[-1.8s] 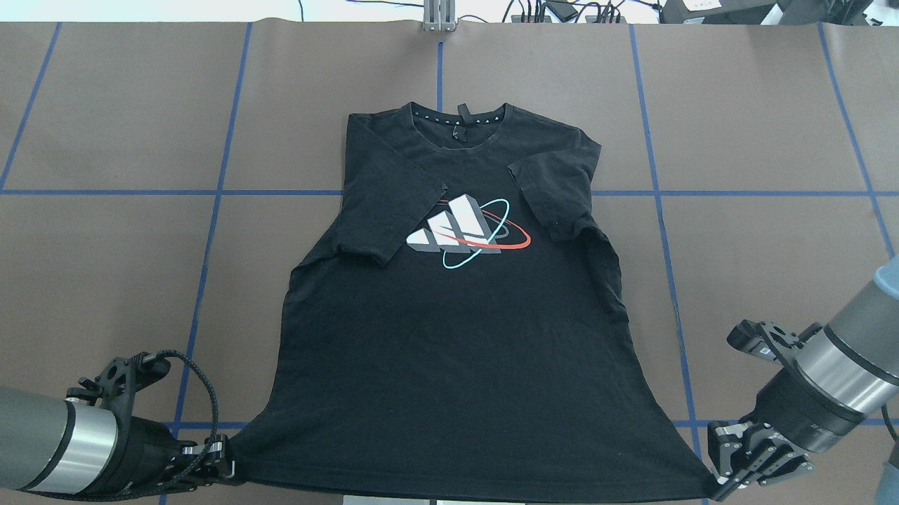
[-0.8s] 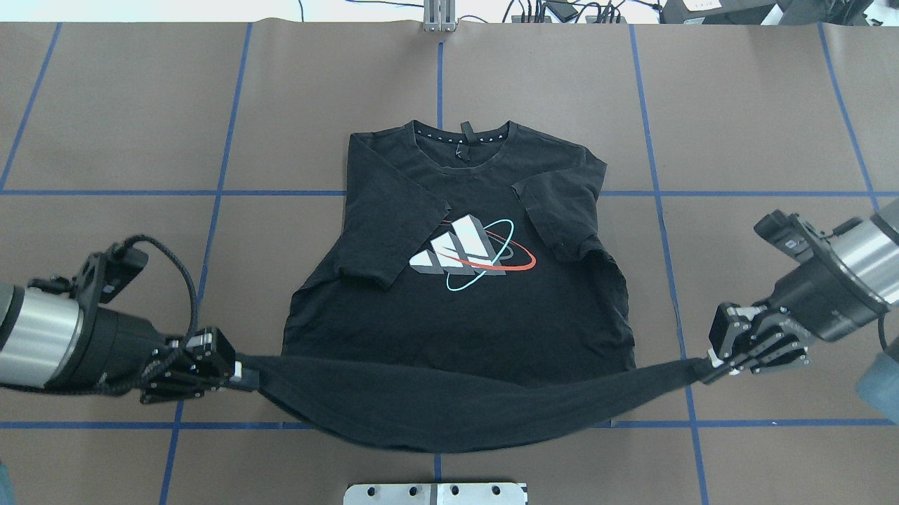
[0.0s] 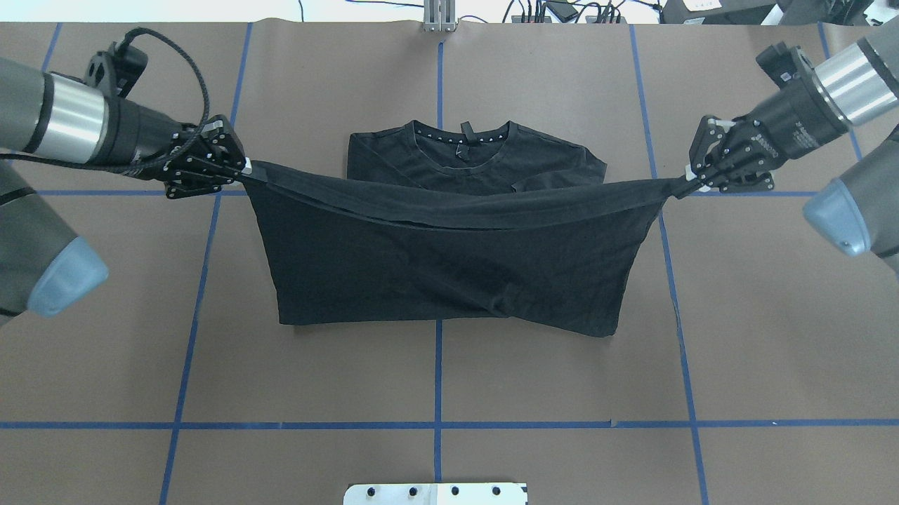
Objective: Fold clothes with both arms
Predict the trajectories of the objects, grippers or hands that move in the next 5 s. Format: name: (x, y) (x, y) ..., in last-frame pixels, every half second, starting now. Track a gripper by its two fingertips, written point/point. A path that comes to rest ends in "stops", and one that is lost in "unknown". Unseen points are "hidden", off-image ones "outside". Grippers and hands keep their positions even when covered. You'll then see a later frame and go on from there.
black T-shirt: (457, 234) (458, 225) stops
robot's left gripper: (264, 181)/(264, 181) (283, 158)/(284, 157) (291, 154)/(292, 153) (317, 151)/(318, 150) (313, 154)/(314, 153) (307, 152)/(307, 151) (309, 150)/(310, 149) (314, 147)/(315, 146) (319, 144)/(320, 143) (310, 144)/(320, 134) (287, 148)/(320, 115)
robot's right gripper: (672, 195)/(673, 195) (670, 128)/(671, 129) (647, 123)/(647, 124) (625, 137)/(626, 138) (630, 136)/(631, 136) (647, 129)/(647, 130) (646, 125)/(647, 126) (636, 118)/(636, 118) (628, 115)/(629, 116) (623, 109)/(645, 126) (611, 106)/(651, 137)

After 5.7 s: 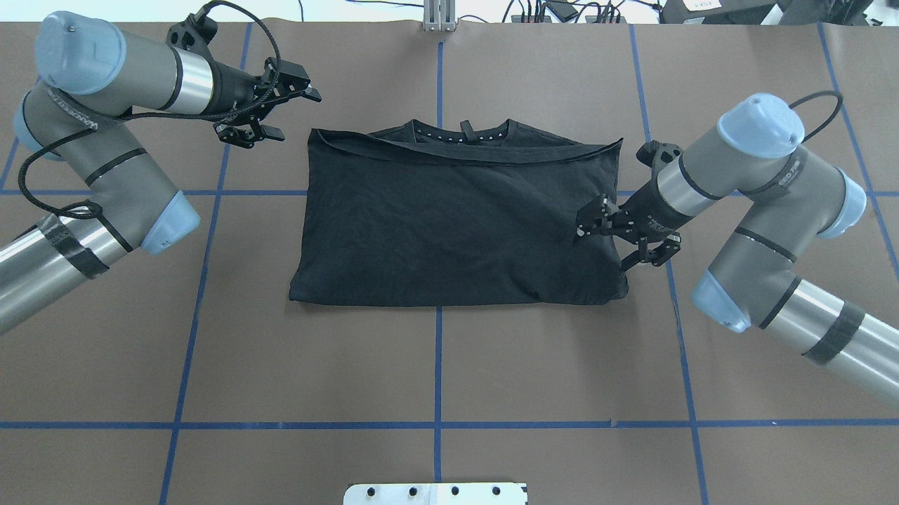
black T-shirt: (459, 219) (459, 219) (459, 219) (459, 219) (462, 222) (480, 251) (483, 307) (492, 327) stops
robot's left gripper: (284, 134)/(318, 99) (283, 134)/(318, 99) (284, 136)/(319, 101) (284, 137)/(319, 101) (283, 137)/(317, 102) (279, 141)/(313, 106) (274, 146)/(308, 111) (278, 171)/(313, 138) (276, 264)/(313, 236) (290, 306)/(327, 277) (303, 300)/(339, 272)
robot's right gripper: (576, 244)/(620, 266) (580, 263)/(625, 283) (594, 278)/(639, 296) (596, 290)/(626, 301) (614, 286)/(616, 287) (621, 354)/(623, 355) (577, 476)/(579, 476) (553, 420)/(595, 435) (574, 307)/(625, 335) (577, 279)/(626, 309) (576, 277)/(625, 307)

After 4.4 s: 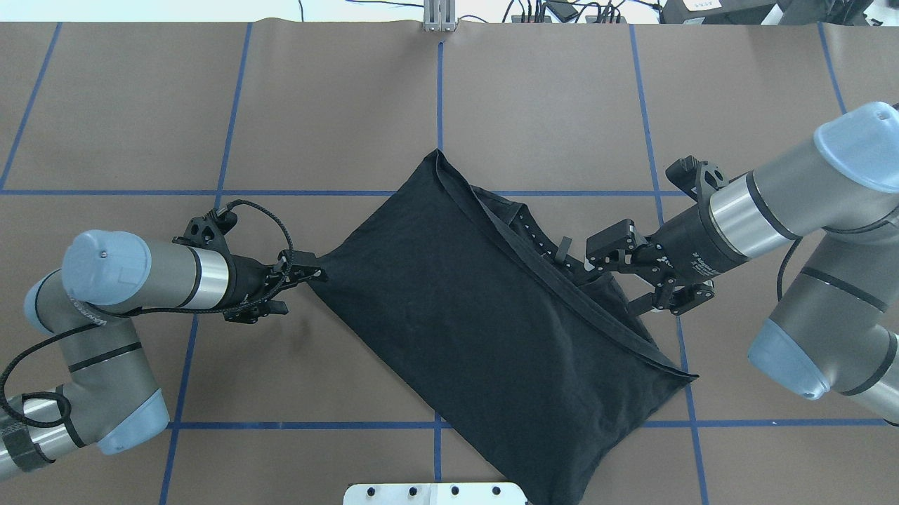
black T-shirt: (492, 327) (492, 327) (492, 327) (490, 327) (474, 311) (458, 290) (449, 267) (435, 244) stops
robot's left gripper: (288, 305)/(325, 276) (302, 300)/(339, 272) (306, 295)/(338, 270) (319, 282)/(328, 275) (307, 249)/(308, 248) (302, 185)/(302, 185) (342, 130)/(343, 130) (342, 103)/(343, 103) (336, 99)/(341, 95) (313, 97)/(352, 73) (268, 115)/(313, 96)
robot's right gripper: (577, 280)/(626, 311) (576, 277)/(625, 307) (577, 277)/(626, 307) (577, 278)/(626, 308) (577, 278)/(626, 308) (577, 276)/(626, 307) (578, 274)/(626, 305) (579, 269)/(628, 300) (579, 268)/(627, 299) (571, 257)/(618, 282) (564, 271)/(615, 280)

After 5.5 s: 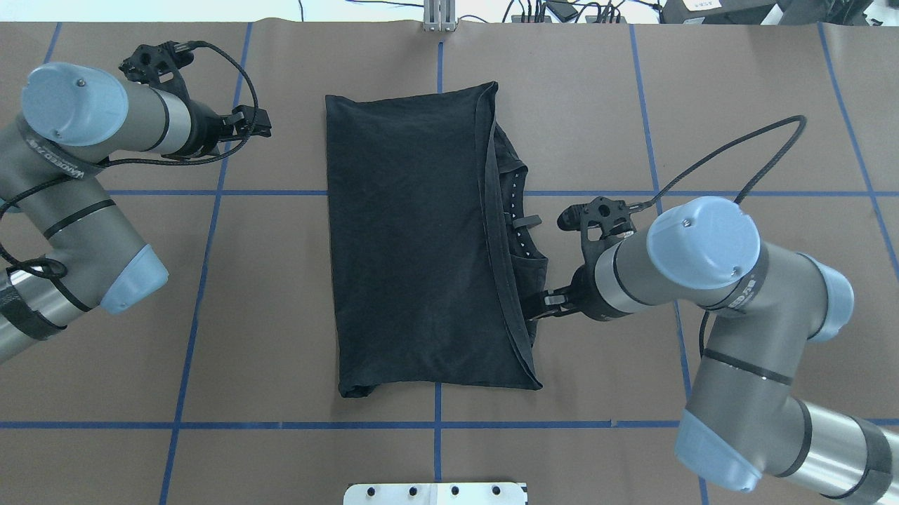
robot's right gripper: (532, 313)/(585, 305) (506, 348)/(557, 326) (503, 359)/(552, 336) (512, 365)/(557, 345) (519, 367)/(563, 346) (525, 359)/(570, 340) (545, 351)/(591, 333) (546, 329)/(596, 313) (508, 308)/(559, 293) (507, 301)/(556, 285) (515, 300)/(563, 285)

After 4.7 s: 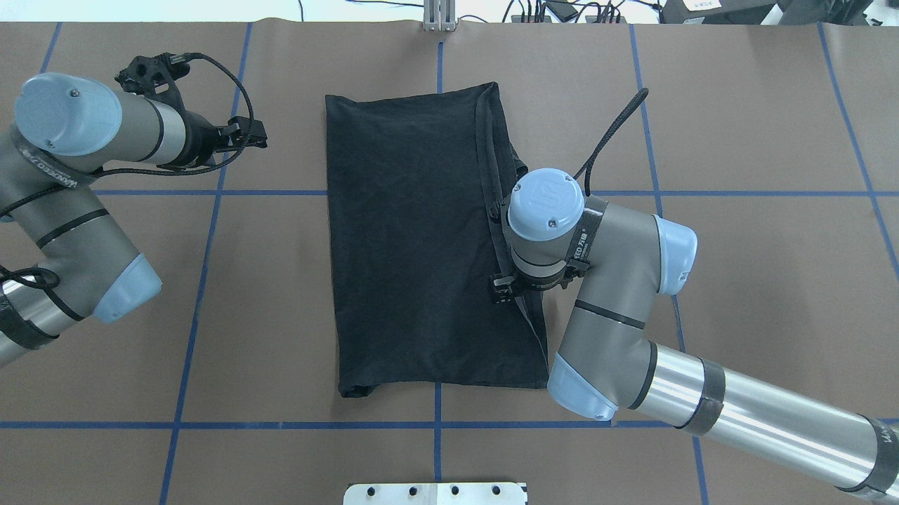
robot's right gripper: (511, 301)/(560, 285) (519, 295)/(567, 280) (545, 279)/(594, 263) (553, 268)/(603, 253) (508, 271)/(557, 253) (495, 274)/(543, 256) (503, 278)/(550, 259) (508, 278)/(555, 260) (522, 270)/(568, 253) (550, 262)/(597, 245) (552, 238)/(601, 223)

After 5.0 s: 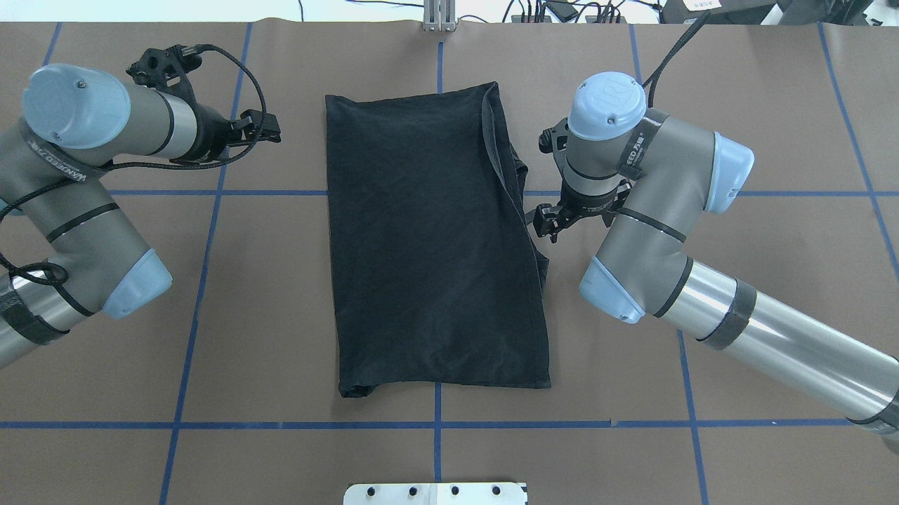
robot's left gripper: (229, 154)/(276, 137) (228, 156)/(275, 139) (225, 157)/(273, 141) (226, 157)/(274, 140) (232, 154)/(279, 137) (237, 149)/(285, 132) (237, 167)/(285, 149) (259, 241)/(300, 215) (303, 346)/(342, 319) (321, 397)/(361, 371) (340, 403)/(373, 382)
robot's right gripper: (553, 239)/(602, 224) (509, 207)/(558, 191) (484, 180)/(530, 166) (495, 173)/(540, 159) (544, 161)/(588, 144) (552, 137)/(598, 124) (557, 179)/(606, 175) (559, 209)/(611, 214) (558, 221)/(606, 229) stops

